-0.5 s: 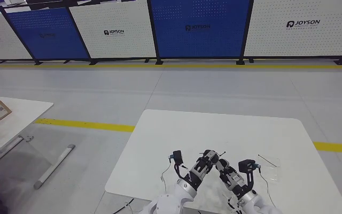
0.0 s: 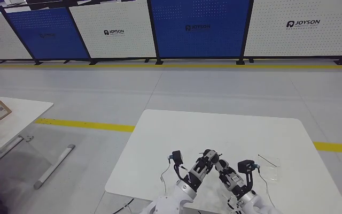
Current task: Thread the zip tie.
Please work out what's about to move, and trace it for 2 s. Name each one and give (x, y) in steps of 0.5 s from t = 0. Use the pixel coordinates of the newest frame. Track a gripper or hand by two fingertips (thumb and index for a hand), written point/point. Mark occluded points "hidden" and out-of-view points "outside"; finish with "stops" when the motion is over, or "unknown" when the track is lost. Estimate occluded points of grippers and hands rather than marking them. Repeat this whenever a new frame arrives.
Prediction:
black zip tie: (211, 154) (207, 151) (198, 149) (186, 149) (186, 149)
robot's left gripper: (214, 150)/(214, 149) (214, 150)/(214, 150) (200, 145)/(200, 144) (188, 147)/(188, 146) (184, 145)/(184, 145)
robot's right gripper: (215, 161)/(215, 161) (214, 161)/(214, 161) (224, 158)/(236, 156) (252, 156)/(263, 158) (262, 155)/(270, 159)

